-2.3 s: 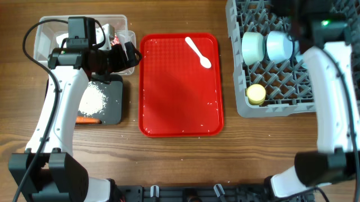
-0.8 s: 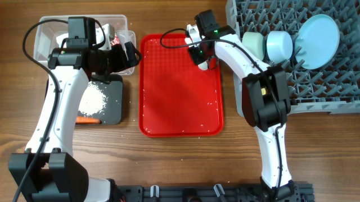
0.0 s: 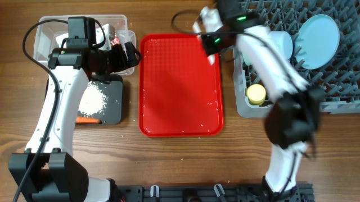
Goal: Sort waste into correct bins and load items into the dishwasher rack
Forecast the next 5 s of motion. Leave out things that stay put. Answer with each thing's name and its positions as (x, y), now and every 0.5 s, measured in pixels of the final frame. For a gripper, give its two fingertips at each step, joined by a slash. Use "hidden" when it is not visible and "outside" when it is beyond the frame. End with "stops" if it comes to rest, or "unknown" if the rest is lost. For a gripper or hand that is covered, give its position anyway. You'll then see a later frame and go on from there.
white plastic spoon: (205, 45) (320, 59) (325, 90) (312, 101) (304, 103) stops
robot's right gripper: (207, 44)/(208, 43) (324, 48)/(325, 49) (322, 89)/(323, 90) (311, 93)/(314, 103) (314, 69)/(325, 91) (319, 53)/(348, 68) (285, 78)/(315, 84) (289, 58)/(321, 59) (258, 93)/(290, 86) (252, 106)/(283, 100) (252, 106)/(283, 100)

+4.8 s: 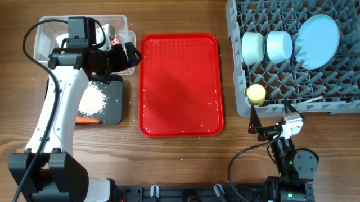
robot's left gripper: (117, 65)/(141, 56) (117, 65)/(141, 56) (100, 41)/(129, 41) (84, 66)/(118, 70) (94, 99)/(125, 103) (95, 105)/(125, 108) stops

